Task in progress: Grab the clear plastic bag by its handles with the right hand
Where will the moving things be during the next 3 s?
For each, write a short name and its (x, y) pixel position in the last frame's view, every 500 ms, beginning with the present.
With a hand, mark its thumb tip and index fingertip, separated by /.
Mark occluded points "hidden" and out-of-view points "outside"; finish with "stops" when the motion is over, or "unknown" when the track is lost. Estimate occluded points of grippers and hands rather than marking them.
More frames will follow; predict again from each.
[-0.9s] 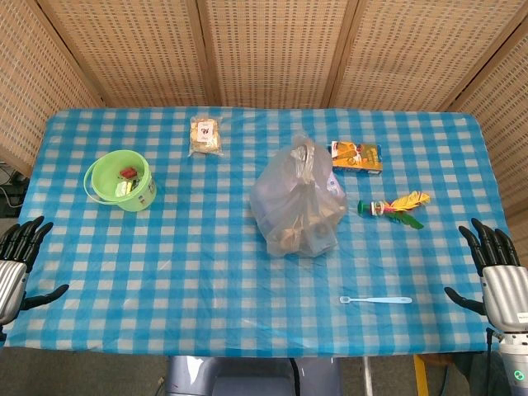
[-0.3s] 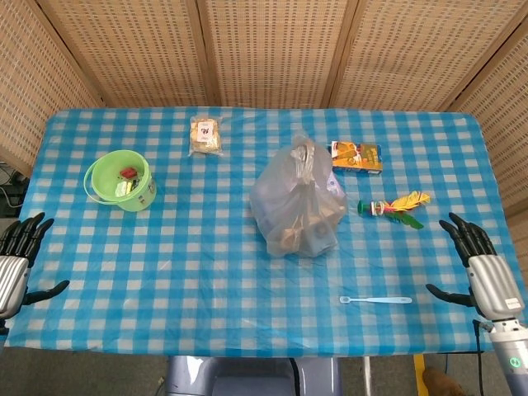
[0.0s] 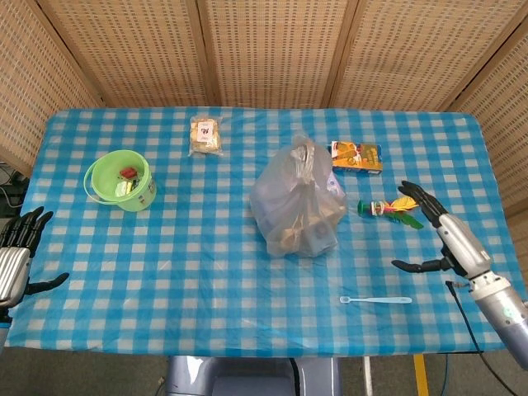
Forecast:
clear plastic bag with items: (298, 199) (298, 199) (296, 198) (293, 199) (289, 200) (287, 199) (284, 197)
left robot hand: (68, 275)/(52, 213) (65, 269)/(47, 207) (60, 266)/(40, 204) (56, 263)/(33, 201) stops
right robot hand: (393, 262)/(399, 188) (332, 237)/(321, 159) (290, 227)/(279, 155) (255, 214)/(245, 164) (235, 205)/(239, 170) (236, 187)/(248, 172) (240, 161)/(251, 161)

